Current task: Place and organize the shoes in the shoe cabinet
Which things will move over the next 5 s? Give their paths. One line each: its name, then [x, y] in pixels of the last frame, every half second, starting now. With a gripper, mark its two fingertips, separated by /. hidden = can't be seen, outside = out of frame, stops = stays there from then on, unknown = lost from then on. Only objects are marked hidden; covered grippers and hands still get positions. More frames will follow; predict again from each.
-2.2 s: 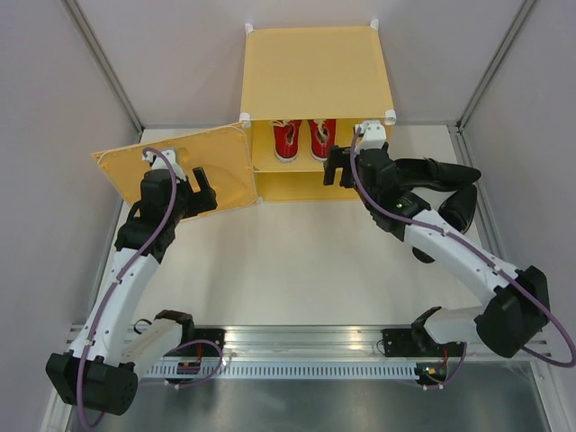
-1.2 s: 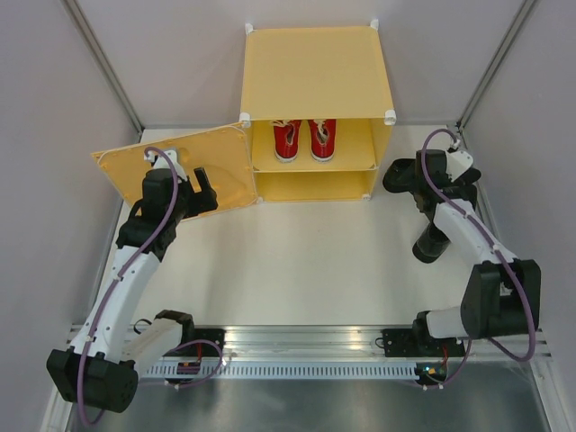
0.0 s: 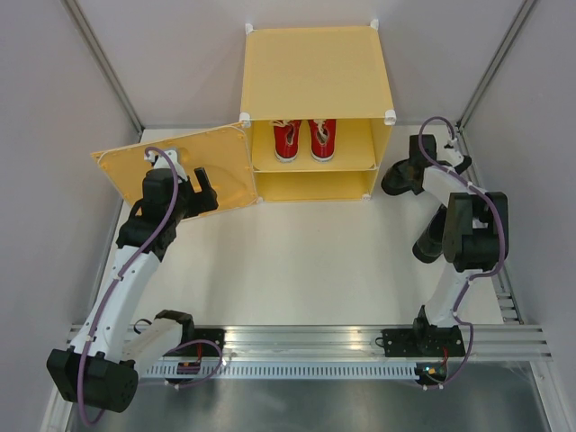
black leather loafer: [425, 174] [417, 170] [431, 169] [426, 157] [374, 182] [327, 216] [325, 213] [312, 198] [302, 191] [297, 186] [296, 187]
robot's right gripper: [408, 174]/[417, 187] [422, 191]/[422, 191] [440, 183]/[440, 183] [456, 181]/[456, 181] [391, 193]/[391, 193] [352, 218]/[352, 218] [348, 218]/[348, 218] [332, 208]/[332, 208] [319, 197]/[319, 197] [311, 187]/[316, 188] [298, 183]/[323, 188]

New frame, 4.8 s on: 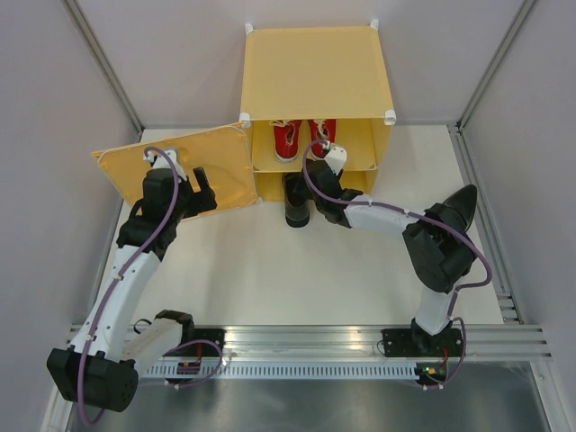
black leather loafer: [296, 187] [296, 187] [296, 187] [297, 185] [296, 171] [295, 166] stops
robot's right gripper: [300, 180]/[319, 185] [289, 207]/[317, 205] [284, 215]/[310, 212] [288, 211]/[308, 209] [291, 197]/[311, 194] [289, 191]/[308, 189] [288, 186]/[307, 185] [287, 185]/[306, 184] [286, 188]/[311, 187] [290, 197]/[317, 195] [318, 214]/[348, 215]

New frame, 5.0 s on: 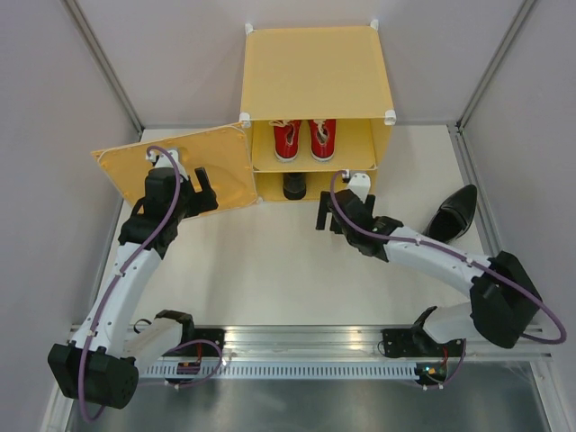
black leather loafer: [447, 223] [447, 223] [447, 223] [447, 223] [452, 226] [448, 230] [427, 230] [396, 245] [366, 245] [346, 234] [338, 206]
robot's right gripper: [322, 215]/[352, 217] [391, 213]/[420, 226] [417, 221]/[441, 237] [420, 212]/[444, 227] [417, 217]/[437, 230] [425, 227]/[432, 231] [418, 233]/[418, 233] [382, 254]/[382, 254] [364, 271]/[364, 271] [339, 242]/[339, 242] [329, 220]/[329, 220]

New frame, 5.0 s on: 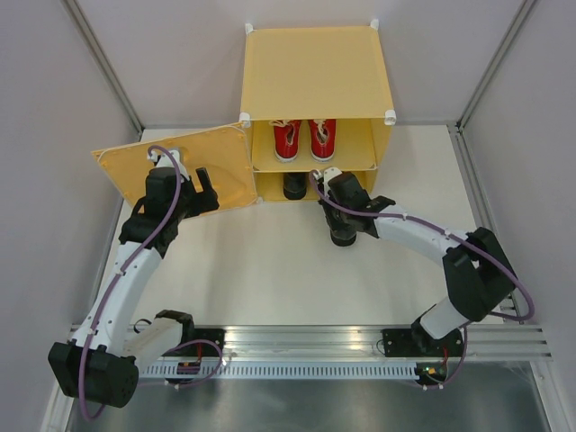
black leather loafer: [337, 206] [332, 187] [333, 186] [334, 185] [334, 184] [333, 184] [332, 180] [333, 169] stops
robot's right gripper: [329, 220]/[329, 220] [322, 198]/[322, 198] [313, 192]/[333, 185] [322, 199]/[348, 194] [329, 219]/[355, 218] [322, 208]/[347, 208] [326, 205]/[347, 204] [327, 192]/[348, 191] [325, 190]/[345, 188] stops

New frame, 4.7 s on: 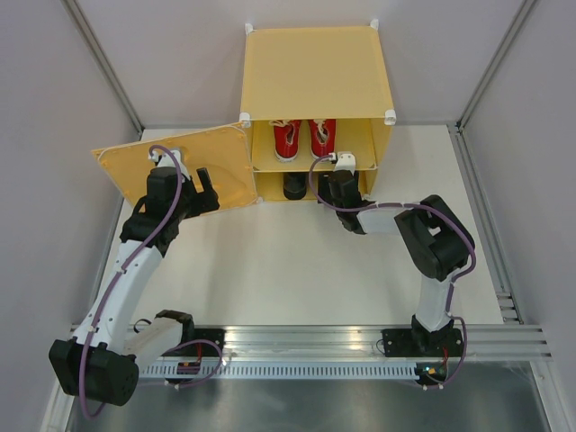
robot's left gripper: [185, 202]/[216, 195] [185, 202]/[216, 195] [185, 202]/[216, 195] [185, 202]/[216, 195] [185, 202]/[216, 195] [185, 202]/[216, 195] [185, 202]/[216, 195] [188, 201]/[218, 195] [175, 178]/[208, 173] [150, 122]/[188, 113] [118, 136]/[153, 122]
robot's right gripper: [324, 188]/[344, 186] [322, 190]/[346, 188] [324, 196]/[345, 194] [328, 197]/[340, 197] [327, 194]/[339, 193] [329, 193]/[343, 193] [328, 199]/[350, 198] [333, 208]/[358, 205] [360, 215]/[391, 212] [380, 222]/[412, 219] [382, 231]/[412, 226]

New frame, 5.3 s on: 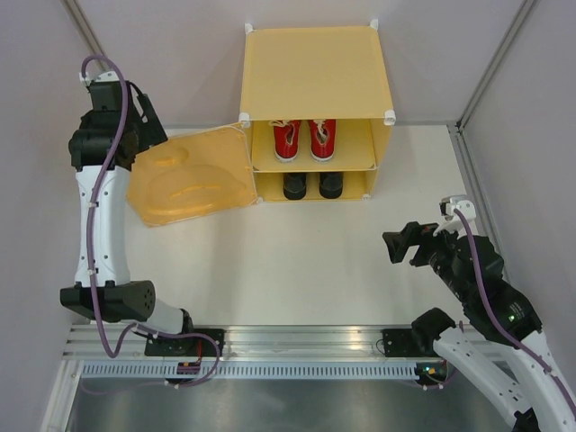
yellow cabinet door: [184, 175] [184, 188] [187, 198] [191, 203] [220, 218] [276, 211] [321, 171] [319, 163] stops
robot's left gripper: [122, 149]/[156, 136] [148, 172]/[182, 161] [102, 170]/[142, 152] [136, 182]/[172, 169] [205, 195]/[225, 191] [273, 182]/[288, 179] [292, 141]/[314, 136] [284, 129]/[309, 124] [275, 131]/[302, 127] [205, 173]/[238, 170] [150, 222]/[186, 213]
robot's right gripper: [383, 233]/[414, 228] [388, 237]/[418, 233] [389, 238]/[419, 234] [390, 238]/[421, 235] [396, 234]/[426, 231] [402, 231]/[433, 226] [409, 235]/[439, 229] [416, 231]/[449, 227] [428, 225]/[462, 225] [447, 222]/[485, 227] [466, 225]/[507, 233]

